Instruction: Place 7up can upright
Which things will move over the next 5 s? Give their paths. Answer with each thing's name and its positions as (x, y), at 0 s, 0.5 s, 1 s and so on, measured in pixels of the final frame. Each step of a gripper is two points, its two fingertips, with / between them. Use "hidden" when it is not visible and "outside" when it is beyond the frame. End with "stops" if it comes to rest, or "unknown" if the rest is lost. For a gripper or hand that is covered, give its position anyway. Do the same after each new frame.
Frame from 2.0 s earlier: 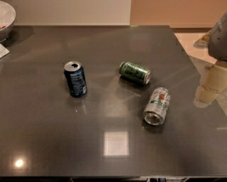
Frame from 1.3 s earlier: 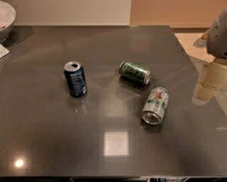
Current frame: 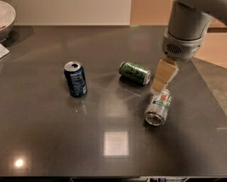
silver 7up can: (158, 107) (157, 106) (156, 106) (157, 106) (157, 106) (156, 106) (156, 106) (157, 106) (157, 106) (157, 100) (157, 92)
robot gripper: (154, 92)/(183, 52) (145, 93)/(190, 64) (139, 91)/(192, 70) (138, 91)/(192, 73) (136, 91)/(192, 79) (134, 91)/(192, 89) (133, 94)/(191, 98) (139, 100)/(180, 104) (145, 104)/(171, 105) (143, 98)/(169, 98) (143, 90)/(166, 87)

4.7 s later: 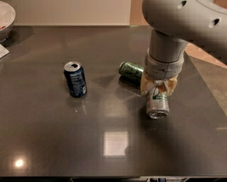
silver 7up can: (157, 97) (156, 89) (156, 84) (157, 83) (161, 86) (162, 86) (163, 85) (164, 85) (168, 88) (172, 92) (173, 98)
robot gripper: (143, 95)/(168, 95) (143, 87)/(165, 83) (143, 81)/(160, 74) (145, 78)/(156, 70) (149, 80)/(156, 72) (150, 82)/(158, 72) (152, 82)/(159, 72) (154, 82)/(161, 72) (158, 88)/(166, 75) (163, 94)/(170, 80) (164, 100)/(172, 85)

